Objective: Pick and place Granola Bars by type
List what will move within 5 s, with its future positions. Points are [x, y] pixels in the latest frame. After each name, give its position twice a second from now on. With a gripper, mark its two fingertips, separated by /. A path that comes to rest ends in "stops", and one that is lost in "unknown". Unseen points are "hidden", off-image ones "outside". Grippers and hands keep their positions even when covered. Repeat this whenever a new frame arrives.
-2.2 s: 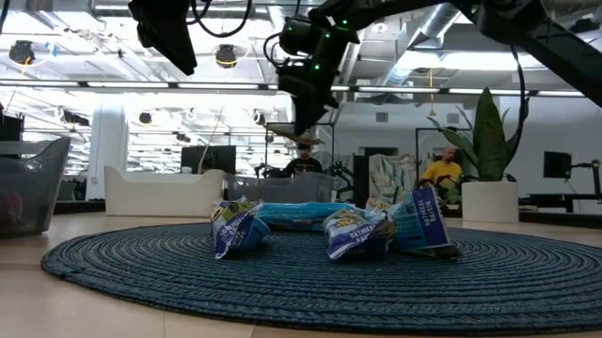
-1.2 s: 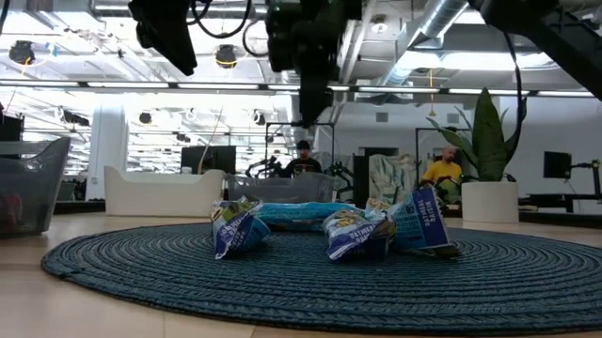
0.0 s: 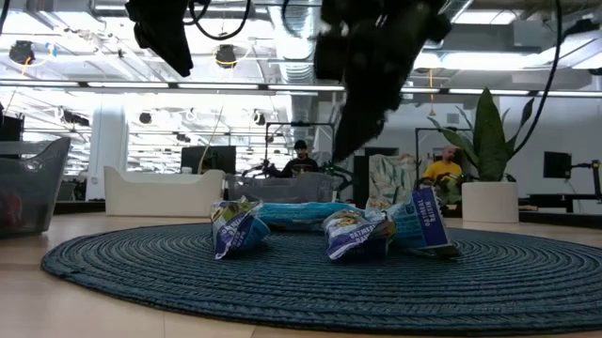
light blue granola bar: [303, 212] [303, 212] [303, 212] [303, 212] [301, 215] [294, 215] [272, 163] [266, 156] [272, 187] [275, 199] [275, 199]
robot's right gripper: [335, 150]/[334, 160] [326, 178]/[324, 186] [328, 178]/[323, 185] [328, 184]/[323, 190] [332, 228]/[327, 230] [313, 220]/[312, 220] [290, 178]/[290, 178] [280, 120]/[280, 120] [301, 131]/[303, 132] [289, 123]/[297, 130] [306, 145]/[306, 153]

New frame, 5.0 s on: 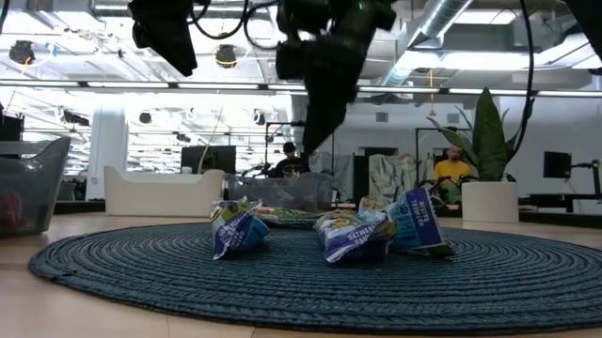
green granola bar: [289, 217] [289, 217] [286, 216] [281, 215] [281, 181] [288, 124] [287, 154] [287, 185] [287, 204] stops
robot's left gripper: [190, 76]/[193, 70] [190, 76]/[193, 70] [190, 76]/[193, 70] [190, 76]/[193, 70] [191, 76]/[194, 69] [190, 76]/[194, 69] [197, 73]/[201, 66] [211, 49]/[214, 35] [202, 93]/[210, 77] [240, 148]/[265, 128] [190, 199]/[224, 187]
robot's right gripper: [306, 145]/[306, 153] [306, 181]/[306, 186] [303, 208]/[302, 210] [300, 226]/[300, 226] [281, 185]/[281, 186] [290, 122]/[292, 123] [299, 127]/[306, 131] [311, 72]/[314, 89] outside/[372, 8] outside/[496, 32] outside/[487, 43]

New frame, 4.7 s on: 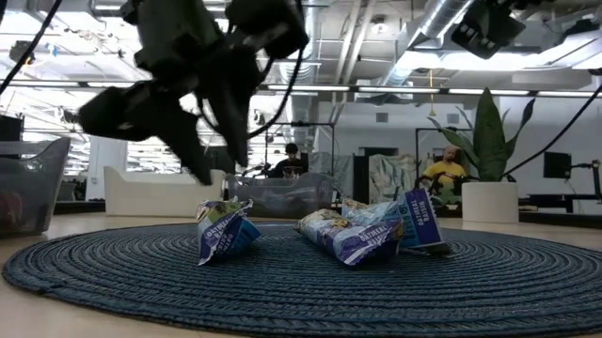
purple oatmeal raisin bar: [226, 231] [235, 230] [240, 232] [234, 232] [206, 159] [177, 85] [166, 92] hidden hidden hidden hidden
robot's left gripper: [214, 181]/[244, 166] [192, 225]/[235, 209] [207, 229]/[254, 211] [228, 222]/[239, 218] [254, 124]/[255, 123] [177, 79]/[177, 79] [169, 90]/[172, 91] [177, 94]/[190, 95] [266, 58]/[277, 46] [348, 90]/[369, 69] [314, 146]/[340, 129]
robot's right gripper: outside/[493, 37] [536, 1]/[485, 45] [537, 1]/[483, 44] [522, 10]/[473, 48] [506, 19]/[462, 53] [492, 11]/[451, 47] [488, 11]/[449, 47] [483, 15]/[446, 50] stops

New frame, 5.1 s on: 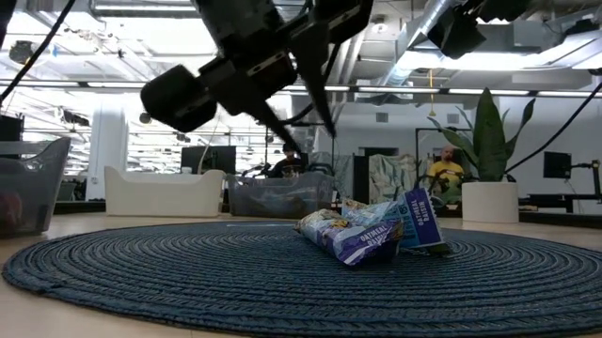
blue and purple oatmeal raisin bar: [397, 223] [397, 223] [397, 223] [397, 223] [394, 223] [391, 223] [378, 215] [322, 149] [265, 2] hidden hidden
purple oatmeal raisin bar: [350, 238] [350, 238] [350, 238] [350, 238] [343, 238] [335, 238] [327, 238] [317, 238] stops
round blue woven placemat: [316, 276] [316, 276] [316, 276] [316, 276] [312, 276] [307, 277] [303, 277] stops
robot's left gripper: [305, 152]/[331, 136] [293, 160]/[320, 145] [296, 159]/[322, 145] [354, 61]/[372, 41] outside outside outside outside outside outside outside
robot's right gripper: [481, 20]/[445, 52] [475, 15]/[440, 48] [468, 8]/[433, 41] [466, 61]/[443, 88] [411, 117]/[415, 155] [350, 192]/[377, 220] [340, 228]/[355, 237] [295, 157]/[299, 161] outside/[254, 4] outside outside

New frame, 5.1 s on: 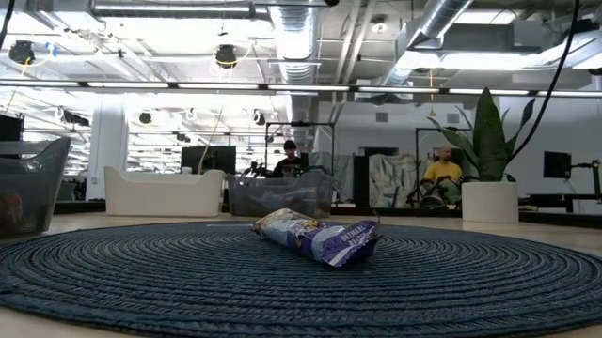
blue and purple oatmeal raisin bar: hidden hidden hidden hidden [195, 93] [188, 151] hidden hidden hidden hidden hidden
robot's left gripper: outside outside outside [241, 25]/[244, 23] [193, 76]/[197, 76] [183, 89]/[197, 90] [193, 96]/[206, 93] [217, 51]/[218, 35] [160, 44]/[153, 23] [151, 37]/[141, 14] [151, 37]/[142, 15]
robot's right gripper: outside outside outside outside/[315, 19] outside outside/[350, 2] outside/[359, 13] [364, 27]/[375, 66] [321, 124]/[348, 158] [284, 198]/[318, 214] [283, 213]/[314, 224]

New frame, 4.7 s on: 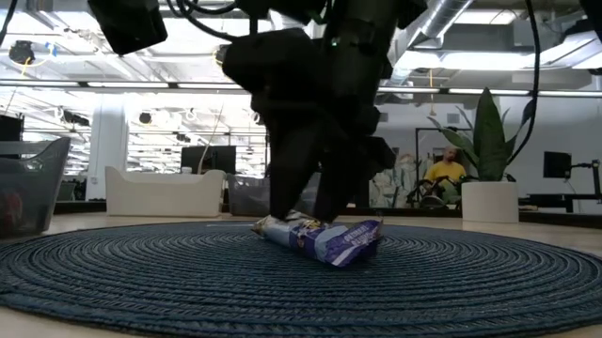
purple oatmeal raisin bar: [320, 238] [324, 235] [321, 185] [281, 49] [269, 15] [264, 0] [265, 0] [251, 31] [200, 113] [181, 120] hidden
robot's left gripper: [151, 37]/[142, 14] [151, 37]/[142, 15] [162, 43]/[157, 23] [219, 32]/[226, 17] [265, 5]/outside [268, 6]/outside [271, 2]/outside [260, 38]/[262, 35] [213, 92]/[215, 91] [191, 98]/[195, 100] [194, 107]/[205, 109]
robot's right gripper: [281, 213]/[316, 226] [295, 239]/[315, 245] [296, 225]/[303, 228] [267, 54]/[272, 61] [264, 6]/[268, 13] outside/[265, 4] outside/[266, 4] [270, 4]/[277, 19] outside/[313, 19] outside/[330, 8] outside/[333, 8]

